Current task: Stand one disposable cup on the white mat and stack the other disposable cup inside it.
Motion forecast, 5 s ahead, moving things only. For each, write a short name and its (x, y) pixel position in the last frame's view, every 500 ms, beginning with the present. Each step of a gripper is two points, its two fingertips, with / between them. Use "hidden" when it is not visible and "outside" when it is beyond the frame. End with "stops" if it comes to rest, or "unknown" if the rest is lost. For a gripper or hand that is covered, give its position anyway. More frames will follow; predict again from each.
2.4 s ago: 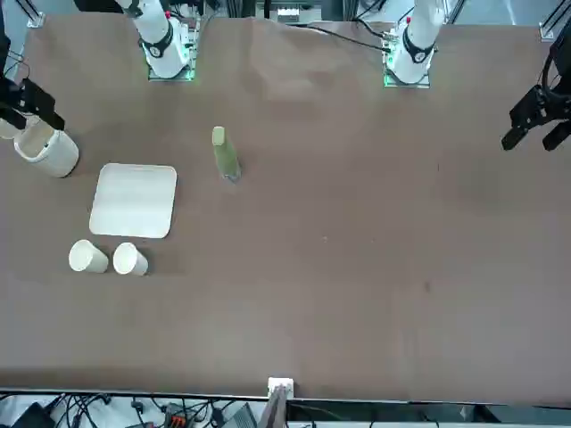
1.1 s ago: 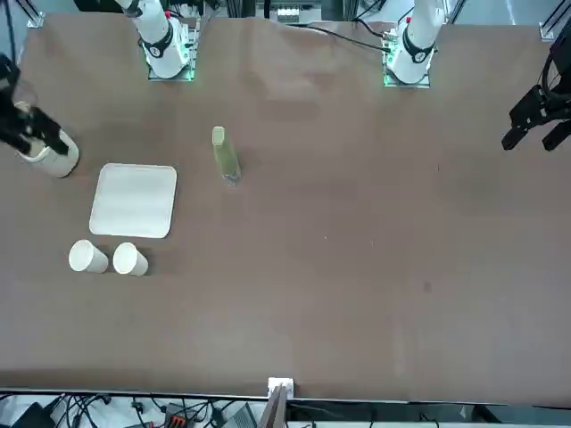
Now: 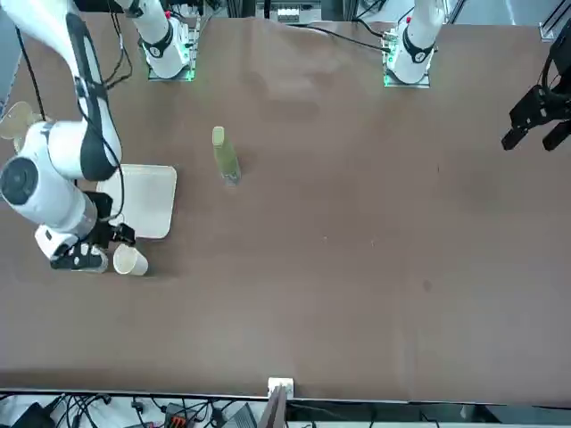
white disposable cup: (130, 259) (130, 259) (130, 259) (128, 260) (117, 256) (117, 233) (117, 210) (121, 198) (128, 199) stops
left gripper: (132, 242)/(95, 241) (139, 255)/(105, 254) (140, 261)/(112, 260) (137, 263)/(119, 262) (125, 256)/(106, 255) (125, 232)/(107, 230) (126, 207)/(107, 206) (129, 195)/(110, 193) (134, 195)/(115, 193) (125, 196)/(99, 195) (112, 199)/(76, 196)

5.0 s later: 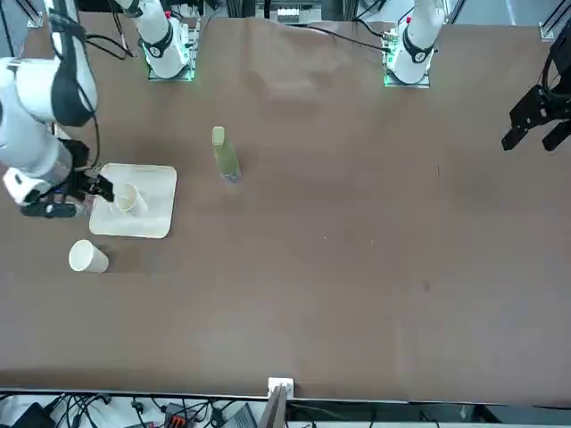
white disposable cup: (87, 257) (87, 257) (87, 257) (88, 257) (89, 258) (79, 263) (69, 226) (104, 201) (121, 194) stops
left gripper: (112, 199)/(76, 196) (97, 230)/(60, 227) (101, 251)/(65, 251) (101, 253)/(73, 252) (101, 255)/(80, 254) (90, 259)/(70, 259) (83, 223)/(60, 221) (119, 200)/(96, 197) (136, 195)/(114, 191) stops

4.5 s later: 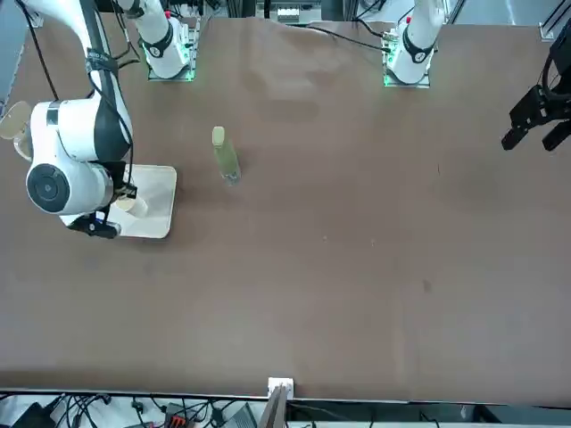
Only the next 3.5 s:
left gripper: (135, 195)/(113, 192) (134, 198)/(113, 194) (133, 200)/(112, 196) (135, 202)/(114, 199) (140, 204)/(107, 198) (113, 179)/(79, 174) (87, 154)/(50, 150) (60, 129)/(21, 126)

